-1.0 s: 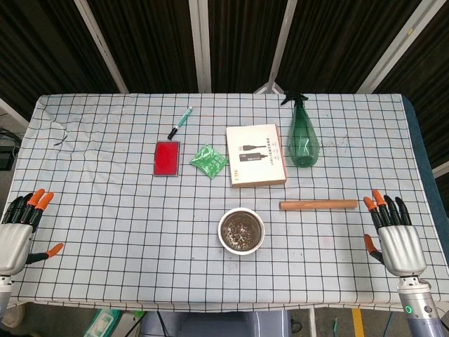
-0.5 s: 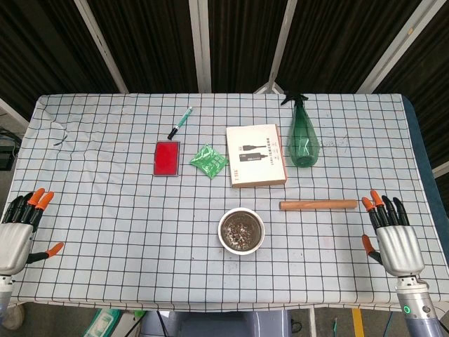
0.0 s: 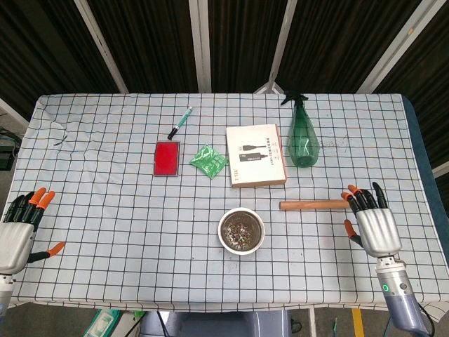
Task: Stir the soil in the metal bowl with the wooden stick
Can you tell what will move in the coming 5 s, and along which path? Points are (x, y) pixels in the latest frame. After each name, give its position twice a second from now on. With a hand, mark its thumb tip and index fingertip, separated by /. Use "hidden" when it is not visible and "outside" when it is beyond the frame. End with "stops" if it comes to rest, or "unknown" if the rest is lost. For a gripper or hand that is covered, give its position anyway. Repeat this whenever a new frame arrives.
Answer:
wooden stick: (319, 205) (319, 205) (319, 205) (319, 205) (319, 206) (318, 205) (318, 210) (317, 213) (305, 210) (284, 212) (261, 216)
right robot hand: (347, 220)/(342, 194) (315, 215)/(309, 192) (298, 213)/(293, 193) (294, 212)/(290, 195) (291, 210)/(288, 197) (290, 209)/(288, 197) (291, 209)/(288, 197) (290, 208)/(288, 196) (288, 204)/(286, 190) (277, 208)/(274, 195) (258, 214)/(254, 202)

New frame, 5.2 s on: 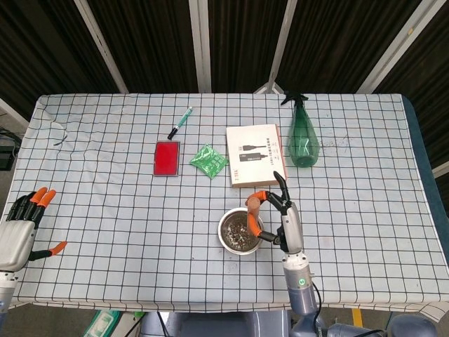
wooden stick: (253, 217) (246, 216) (247, 216) (246, 219) (246, 219) (244, 218) (245, 217) (253, 211) (292, 191) (329, 191) (307, 187)
right robot hand: (250, 214)/(246, 204) (244, 212)/(241, 201) (246, 211)/(242, 201) (243, 215)/(240, 206) (244, 217)/(240, 206) (242, 216)/(239, 205) (242, 215)/(239, 205) (249, 209)/(246, 199) (282, 191)/(281, 179) (317, 193)/(314, 176) (324, 212)/(320, 176)

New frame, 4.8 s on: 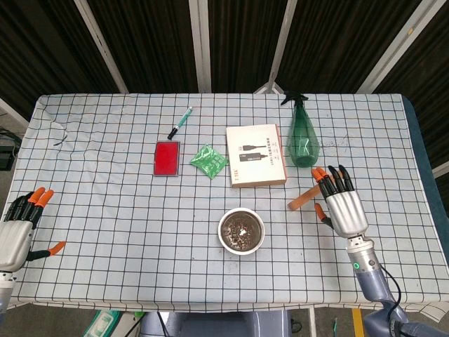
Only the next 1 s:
wooden stick: (316, 190) (293, 183) (294, 185)
right robot hand: (316, 204)/(313, 170) (335, 223)/(332, 185) (394, 240)/(401, 200)

